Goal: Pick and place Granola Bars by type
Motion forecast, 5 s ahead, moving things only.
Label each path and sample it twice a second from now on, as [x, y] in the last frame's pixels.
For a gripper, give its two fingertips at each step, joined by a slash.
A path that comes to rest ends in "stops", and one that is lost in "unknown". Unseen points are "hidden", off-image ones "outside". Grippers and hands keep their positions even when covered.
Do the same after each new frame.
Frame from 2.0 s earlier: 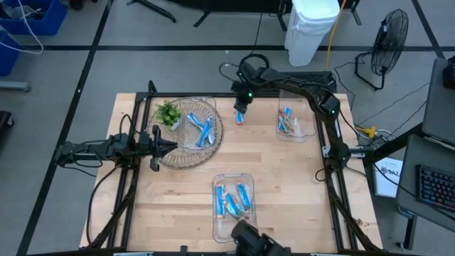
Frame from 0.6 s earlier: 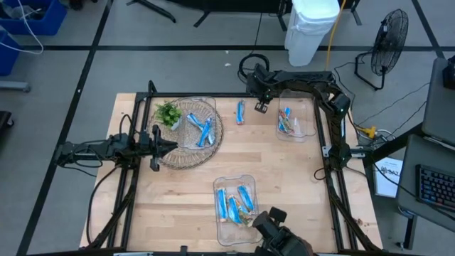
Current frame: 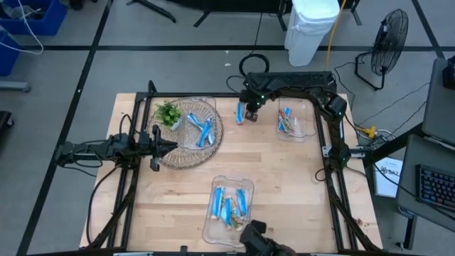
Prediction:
blue granola bar: [240, 112] [240, 112] hidden [251, 108] [252, 110] [253, 108] [258, 95] [285, 83] hidden hidden hidden
robot's right gripper: [247, 107]/[247, 107] [238, 113]/[238, 113] [253, 113]/[253, 113] [255, 109]/[256, 107] [254, 116]/[258, 110] [256, 114]/[257, 113] [256, 102]/[256, 102] [291, 93]/[291, 93] [299, 110]/[299, 110] [295, 121]/[296, 121] [295, 122]/[297, 121]

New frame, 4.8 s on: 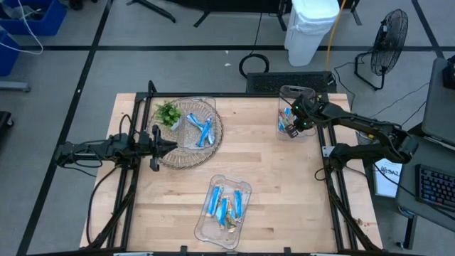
robot's right gripper: [296, 122]/[296, 121] [293, 121]/[296, 119] [278, 113]/[280, 111] [289, 106]/[292, 103] [300, 108]/[302, 105] [292, 118]/[294, 115] [285, 141]/[286, 137] [285, 152]/[285, 148] [284, 156]/[283, 151] stops

